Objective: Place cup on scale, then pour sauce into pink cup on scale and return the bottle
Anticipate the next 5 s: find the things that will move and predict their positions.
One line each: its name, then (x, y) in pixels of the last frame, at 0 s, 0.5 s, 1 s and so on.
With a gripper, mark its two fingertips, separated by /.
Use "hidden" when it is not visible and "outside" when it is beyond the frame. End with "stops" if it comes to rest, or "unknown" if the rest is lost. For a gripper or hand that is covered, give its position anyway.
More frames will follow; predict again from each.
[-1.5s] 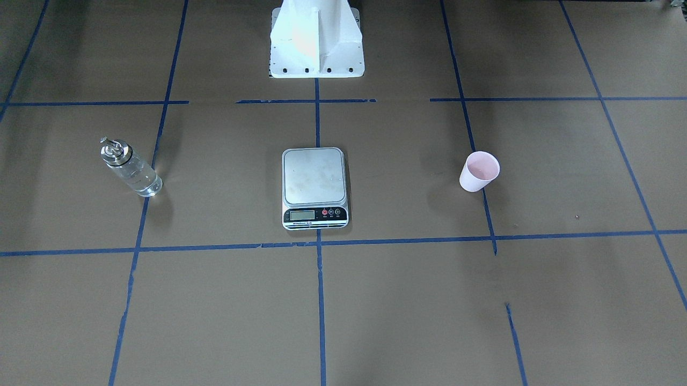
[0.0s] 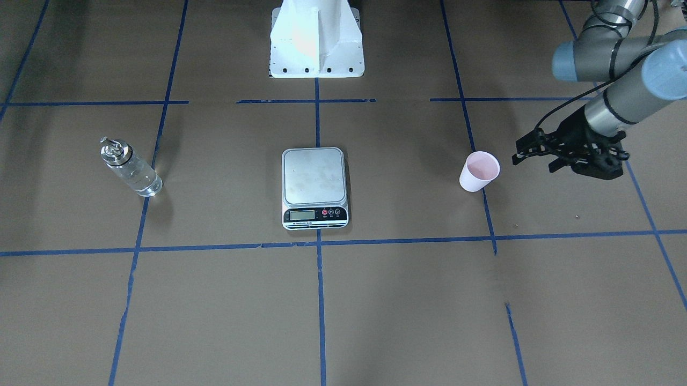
pink plastic cup: (479, 172) (479, 172) (474, 169) (468, 166) (450, 163) (370, 161) (347, 166) (325, 171) (316, 173) stops
robot's left gripper: (544, 170)/(510, 162) (519, 176)/(486, 169) (512, 174)/(481, 167) (498, 173)/(482, 169) (472, 163)/(471, 163) (384, 158)/(383, 159) (333, 166)/(332, 166) (331, 169)/(330, 169) (332, 167)/(330, 167) (341, 155)/(316, 154) (372, 150)/(345, 148)
robot's right gripper: outside outside outside outside outside outside outside outside outside outside (49, 161)/(13, 182)

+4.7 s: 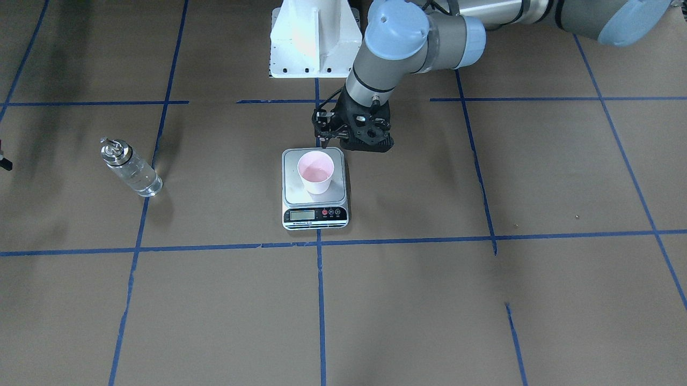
robot's left gripper: (349, 148)/(323, 146) (381, 155)/(355, 153) (393, 162)/(368, 160) (395, 166)/(369, 164) (396, 167)/(371, 166) (402, 171)/(376, 170) stops
robot's right gripper: (6, 170)/outside (68, 157)/(33, 178) (110, 149)/(79, 168) (148, 148)/(116, 165) (146, 152)/(110, 167) (143, 152)/(103, 163) (153, 151)/(113, 160) (153, 154)/(113, 162) (151, 160)/(111, 166) (156, 162)/(116, 168) (153, 167)/(112, 171)

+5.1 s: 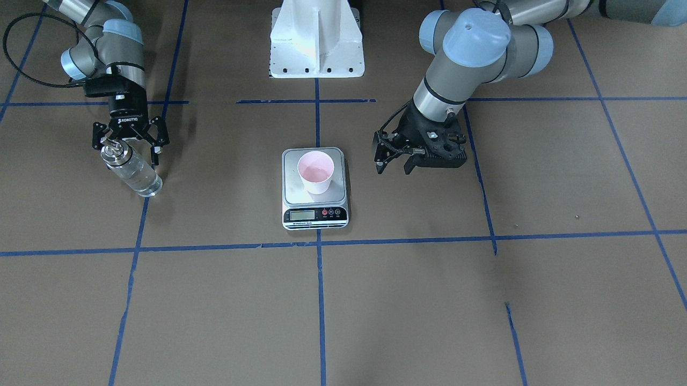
clear glass bottle with metal spout: (133, 169) (133, 169) (133, 169) (135, 169) (141, 168) (152, 167) (200, 171) (241, 173) (243, 170) (245, 167) (245, 164)
robot's left gripper: (405, 171)/(379, 170) (406, 171)/(380, 170) (406, 171)/(381, 170) (407, 171)/(381, 170) (407, 170)/(381, 169) (411, 169)/(386, 168) (420, 165)/(394, 163) (449, 167)/(423, 164) (463, 165)/(436, 161) (471, 166)/(444, 163) (471, 166)/(444, 162)
robot's right gripper: (153, 167)/(112, 171) (157, 174)/(116, 178) (156, 180)/(114, 183) (154, 182)/(116, 185) (156, 185)/(126, 188) (174, 185)/(143, 187) (223, 191)/(192, 189) (246, 196)/(218, 191) (241, 192)/(222, 182) (240, 186)/(228, 176) (236, 184)/(232, 172)

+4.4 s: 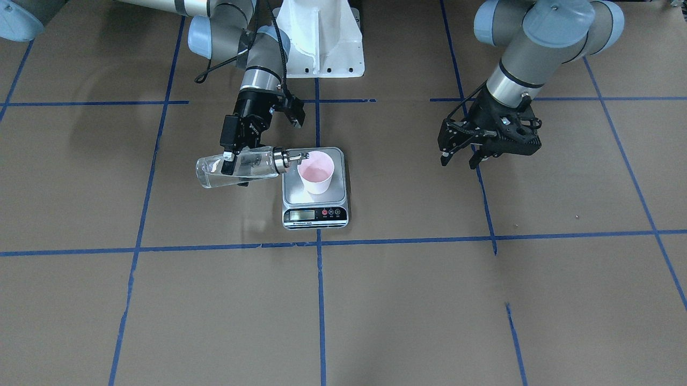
clear glass bottle with metal spout: (245, 167) (245, 164) (245, 163) (245, 161) (238, 155) (231, 148) (224, 144) (218, 145) (219, 147) (202, 148) (183, 151)
robot's right gripper: (241, 187)/(228, 176) (237, 185)/(231, 173) (233, 181)/(236, 169) (230, 180)/(237, 168) (226, 176)/(233, 163) (217, 171)/(224, 157) (210, 163)/(214, 148) (211, 167)/(202, 152) (227, 168)/(202, 158) (233, 166)/(200, 164) (196, 169)/(166, 170)

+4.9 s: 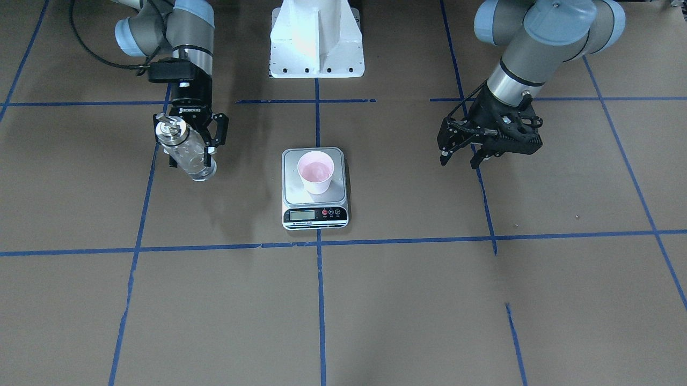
clear glass bottle with metal spout: (187, 149) (160, 160) (142, 169) (140, 173) stops
robot's left gripper: (471, 166)/(443, 162) (476, 165)/(442, 161) (482, 164)/(442, 159) (483, 164)/(443, 158) (483, 163)/(443, 158) (482, 161)/(442, 156) (482, 161)/(442, 156) (482, 161)/(442, 156) (507, 168)/(465, 160) (582, 172)/(537, 159) (655, 170)/(607, 159)
robot's right gripper: (205, 169)/(174, 169) (164, 180)/(137, 180) (155, 187)/(129, 186) (152, 191)/(125, 190) (157, 188)/(119, 185) (165, 180)/(127, 179) (162, 168)/(123, 167) (130, 155)/(89, 154) (110, 152)/(68, 153) (83, 168)/(38, 169) (20, 181)/outside

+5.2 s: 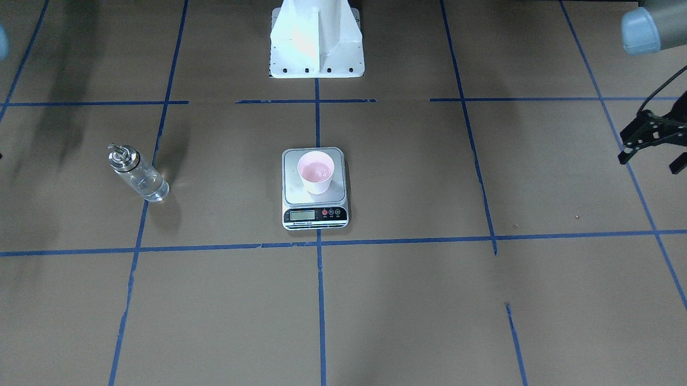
robot's left gripper: (678, 170)/(630, 161) outside/(679, 149) outside outside outside outside outside outside outside outside outside

